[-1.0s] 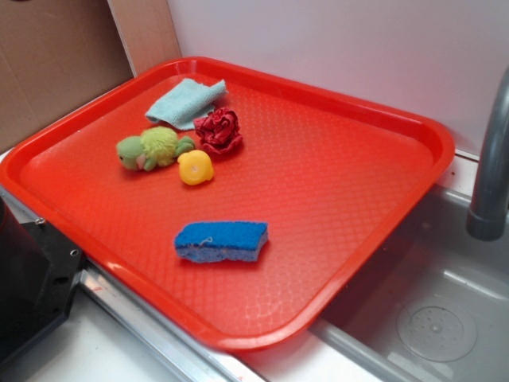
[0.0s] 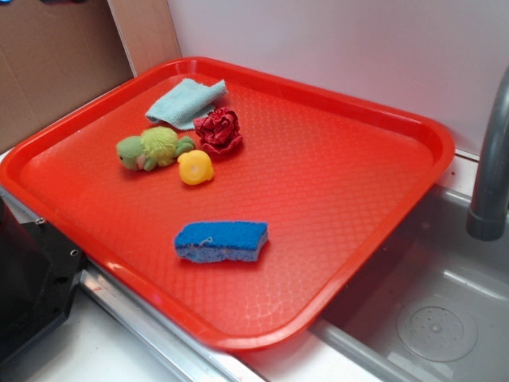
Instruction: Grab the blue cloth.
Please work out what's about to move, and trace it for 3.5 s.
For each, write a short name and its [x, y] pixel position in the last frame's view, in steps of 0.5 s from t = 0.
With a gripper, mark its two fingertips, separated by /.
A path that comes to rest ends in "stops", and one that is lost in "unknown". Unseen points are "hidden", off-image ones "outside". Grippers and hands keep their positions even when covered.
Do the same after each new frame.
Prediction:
light blue cloth: [185, 103] [185, 103] [185, 103] [186, 104] [186, 105] [181, 103] [175, 86] [137, 25]
robot's right gripper: outside [88, 29]/[147, 15] [145, 80]/[196, 62] [170, 112]/[217, 93] [179, 114]/[213, 99] [189, 115]/[207, 106] [182, 83]/[197, 82] [131, 12]/[145, 16]

